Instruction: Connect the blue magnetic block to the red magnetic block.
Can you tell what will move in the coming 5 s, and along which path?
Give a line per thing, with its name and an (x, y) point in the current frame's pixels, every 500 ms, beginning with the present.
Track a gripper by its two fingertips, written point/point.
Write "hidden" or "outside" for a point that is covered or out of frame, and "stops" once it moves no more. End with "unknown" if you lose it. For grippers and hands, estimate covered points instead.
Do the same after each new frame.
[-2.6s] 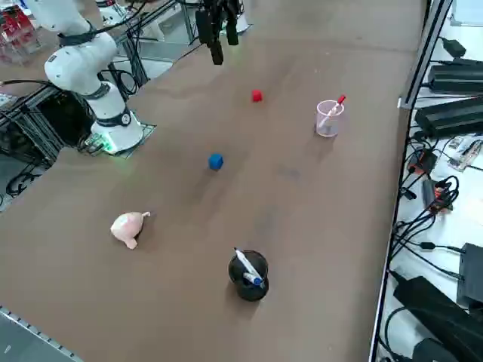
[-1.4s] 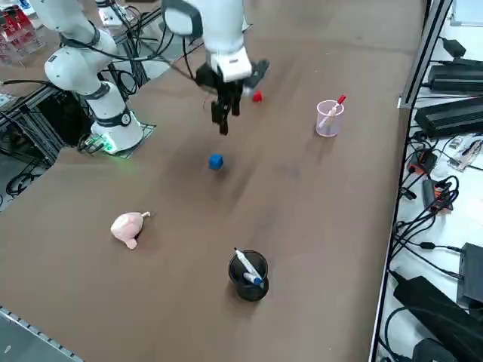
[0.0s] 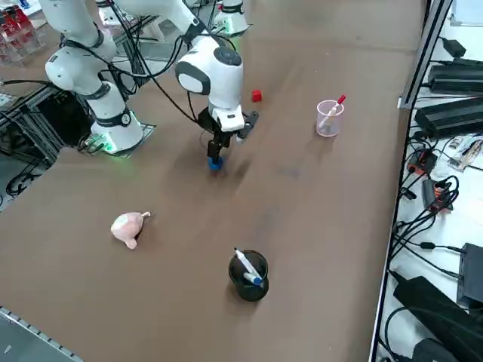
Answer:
blue magnetic block: (216, 161) (217, 161) (219, 161) (222, 161) (230, 163) (237, 164) stops
gripper: (215, 163)/(226, 147) (213, 166)/(224, 151) (214, 166)/(222, 156) (221, 165)/(227, 157) (235, 163)/(240, 155) (236, 171)/(241, 162) (237, 171)/(247, 155) (231, 147)/(243, 130) (223, 125)/(237, 109) (218, 123)/(232, 106) (218, 121)/(233, 104)

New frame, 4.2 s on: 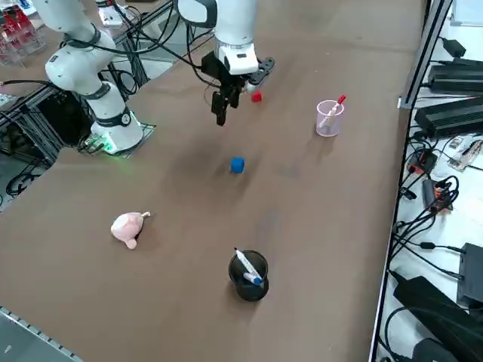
gripper: (220, 124)/(234, 107) (218, 121)/(233, 104) (220, 118)/(235, 101) (226, 84)/(242, 67) (241, 48)/(252, 31) (266, 40)/(265, 27) (268, 53)/(266, 42) (266, 77)/(262, 67) (262, 91)/(254, 82) (261, 99)/(253, 91) (261, 100)/(255, 92)

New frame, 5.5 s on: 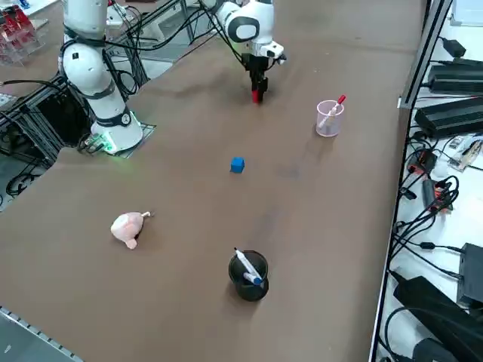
red magnetic block: (257, 96) (259, 90) (262, 85) (261, 97) (260, 114) (258, 131) (248, 147) (242, 155) stops
gripper: (260, 101)/(255, 93) (258, 102)/(256, 97) (260, 93)/(263, 88) (257, 95)/(266, 92) (258, 114)/(270, 115) (255, 134)/(267, 136) (242, 150)/(254, 152) (235, 157)/(247, 160) (234, 158)/(247, 161) (234, 149)/(258, 154) (242, 113)/(270, 111)

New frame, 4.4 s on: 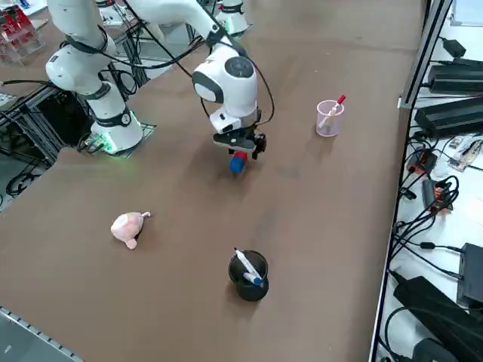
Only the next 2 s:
gripper: (232, 153)/(255, 158) (239, 125)/(266, 125) (250, 92)/(278, 83) (248, 79)/(268, 62) (236, 56)/(250, 37)

